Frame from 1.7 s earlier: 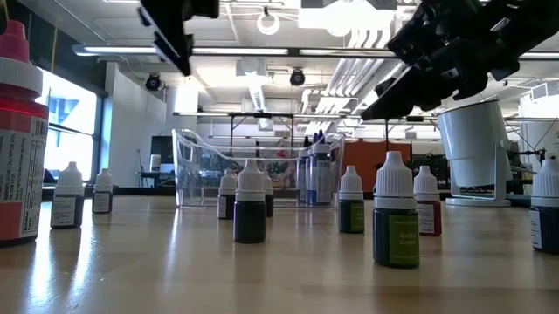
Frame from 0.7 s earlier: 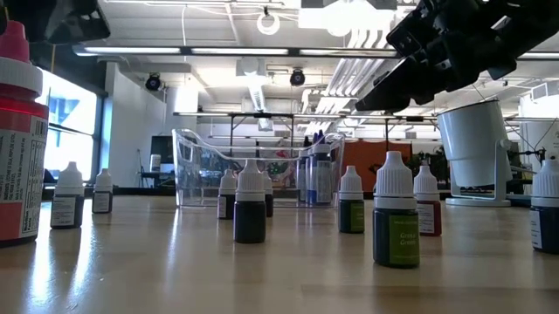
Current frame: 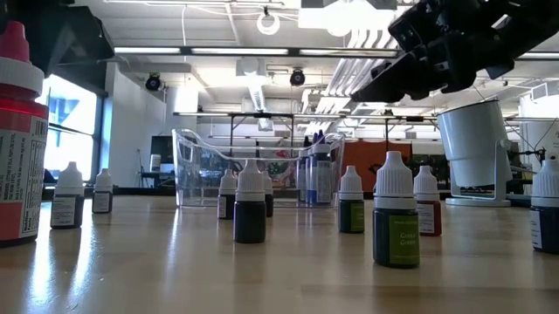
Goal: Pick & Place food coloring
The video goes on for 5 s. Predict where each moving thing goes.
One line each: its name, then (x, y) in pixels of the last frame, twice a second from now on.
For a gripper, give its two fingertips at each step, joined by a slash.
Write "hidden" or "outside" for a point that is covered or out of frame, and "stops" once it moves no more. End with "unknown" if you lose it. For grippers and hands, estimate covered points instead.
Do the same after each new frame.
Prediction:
large pink food coloring bottle: (9, 143) (9, 143) (10, 144) (13, 145) (16, 145) (18, 146) (21, 147) (68, 138) (114, 130) (243, 95) (275, 144)
robot's left gripper: (29, 72)/outside (35, 73)/outside (39, 75)/outside (32, 89)/outside (29, 84)/(2, 64) (32, 80)/(16, 69) (19, 72)/(9, 64) (32, 56)/(31, 56) (124, 68)/(123, 67) (254, 51)/(254, 50) (273, 128)/(273, 128)

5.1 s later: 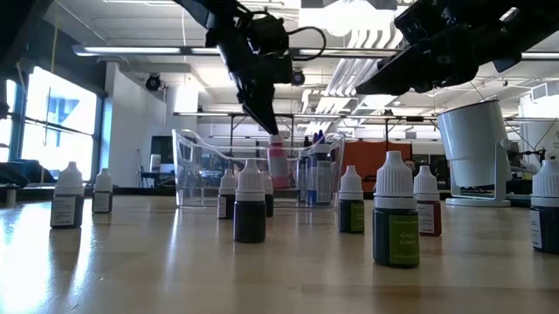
large pink food coloring bottle: (278, 158) (280, 167) stops
small red dropper bottle: (426, 203) (426, 203) (426, 203) (426, 203) (426, 203) (426, 203) (426, 203) (426, 203) (426, 203) (430, 199) (360, 157)
robot's left gripper: (276, 134)/(276, 134) (281, 148)/(281, 148) (280, 143)/(280, 143) (256, 77)/(256, 74) (196, 2)/outside (181, 84)/(177, 77) (177, 100)/(175, 95) (184, 95)/(181, 90) stops
robot's right gripper: (362, 87)/(355, 89) (363, 90)/(357, 92) (365, 93)/(358, 95) (369, 88)/(360, 91) (367, 71)/(355, 77) (326, 82)/(314, 91) (399, 36)/(380, 58) (433, 156)/(408, 166) (432, 185)/(406, 193) (431, 214)/(418, 217) (350, 112)/(343, 114)

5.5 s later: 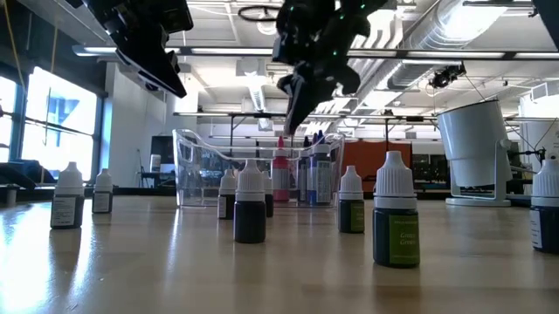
small red dropper bottle: (291, 116) (287, 150) (283, 185) stops
small dark dropper bottle: (265, 195) (265, 195) (265, 195) (265, 195) (265, 195) (265, 195) (267, 195) (272, 194) (279, 143) (287, 154) (291, 172)
robot's right gripper: (289, 128)/(285, 128) (287, 168)/(282, 168) (285, 177)/(280, 176) (285, 171)/(278, 170) (280, 106)/(272, 109) (277, 173)/(266, 173) (264, 197)/(253, 195) (265, 196)/(259, 196) (271, 123)/(267, 122) (285, 156)/(282, 156) (291, 172)/(287, 172)

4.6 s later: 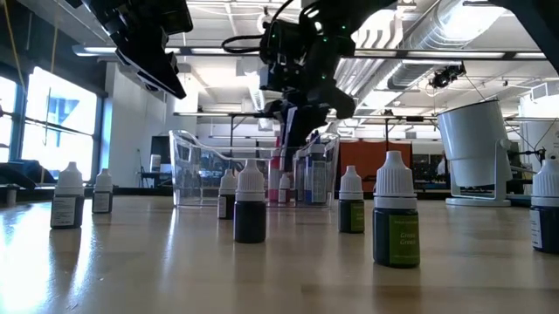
small dark dropper bottle: (289, 160) (291, 174) (292, 189) stops
robot's right gripper: (285, 158)/(281, 157) (291, 172)/(286, 172) (291, 174)/(284, 173) (287, 125)/(279, 124) (251, 140)/(242, 139) (247, 177)/(239, 173) (243, 175)/(235, 170) (253, 178)/(245, 175) (253, 175)/(243, 174) (249, 175)/(240, 173) (254, 193)/(245, 188)

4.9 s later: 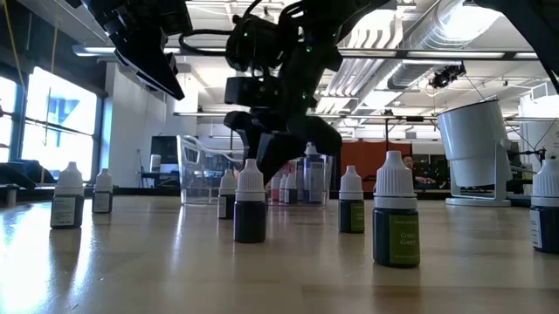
small dark dropper bottle: hidden hidden hidden hidden hidden hidden (259, 131) (271, 148) (283, 165) hidden hidden
robot's right gripper: (252, 192)/(243, 187) (263, 195)/(254, 191) (272, 197)/(265, 194) (270, 196)/(262, 192) (266, 194)/(258, 191) (265, 193)/(259, 191) (262, 125)/(257, 122) (274, 140)/(271, 139) (290, 167)/(287, 165) (287, 166)/(283, 164) (292, 117)/(284, 117)

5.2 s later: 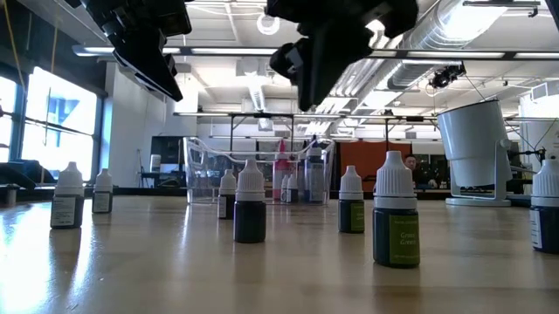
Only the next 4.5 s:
small green-labeled dropper bottle: (351, 201) (351, 201) (349, 201) (355, 202) (430, 207) (505, 213) (535, 215) (535, 215) (530, 215) (417, 142)
robot's right gripper: (314, 103)/(302, 109) (346, 125)/(329, 133) (355, 173)/(339, 175) (333, 190)/(323, 190) (309, 184)/(309, 184) (427, 164)/(414, 165) (488, 125)/(472, 127) (552, 190)/(532, 193) outside/(548, 238) (447, 191)/(443, 191)

